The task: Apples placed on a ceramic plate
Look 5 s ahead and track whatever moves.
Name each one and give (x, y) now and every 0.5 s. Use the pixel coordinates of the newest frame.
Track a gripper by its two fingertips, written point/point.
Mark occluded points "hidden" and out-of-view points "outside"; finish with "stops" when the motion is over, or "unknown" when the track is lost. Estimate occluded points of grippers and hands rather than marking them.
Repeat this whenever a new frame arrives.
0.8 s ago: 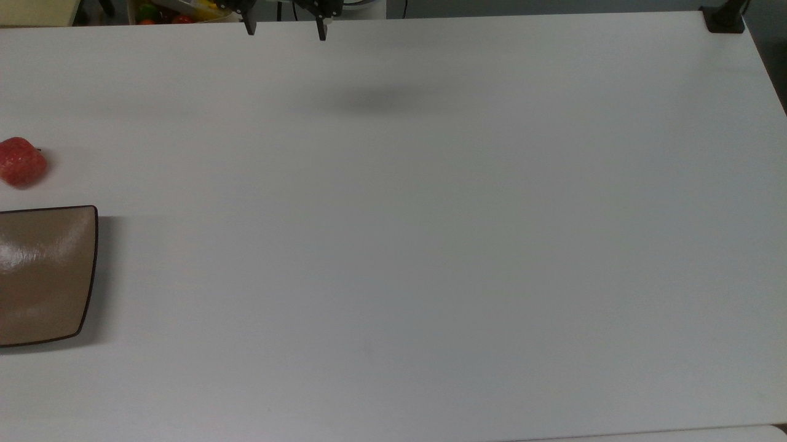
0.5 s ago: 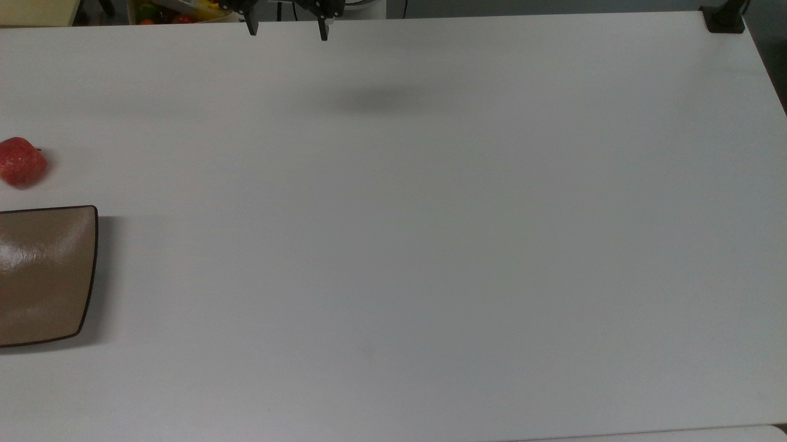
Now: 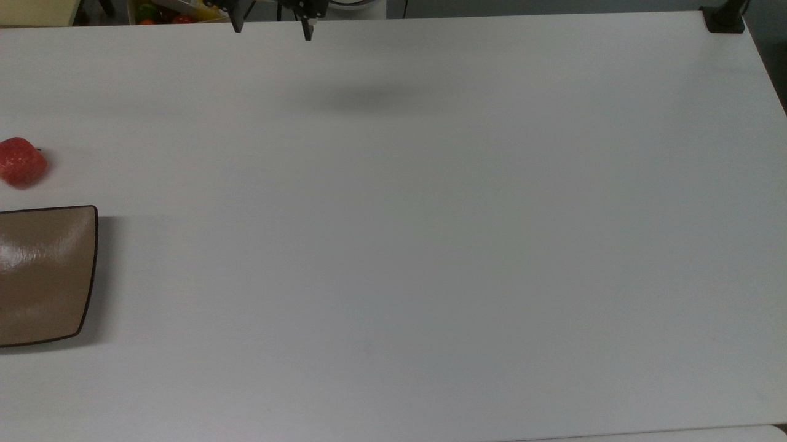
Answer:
red apple: (20, 162) (20, 162) (20, 162) (20, 162) (20, 162) (20, 162) (19, 162) (9, 159) (1, 148) (14, 187) (20, 247)
gripper: (240, 29)/(303, 36) (149, 24)/(204, 41) (67, 68)/(110, 93) (27, 100)/(62, 128) (15, 130)/(46, 161) (2, 130)/(32, 162) (2, 148)/(32, 179) outside/(15, 177) outside outside/(5, 199) (9, 211)/(42, 234)

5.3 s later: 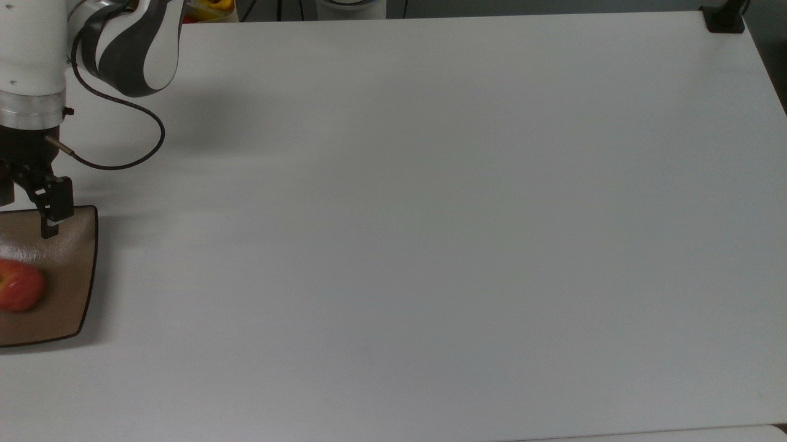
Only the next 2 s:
red apple: (16, 285) (20, 267) (34, 256) stops
gripper: (5, 206)/(44, 235) (20, 173)/(60, 202) (67, 96)/(119, 119) (142, 40)/(203, 56) (203, 29)/(266, 37)

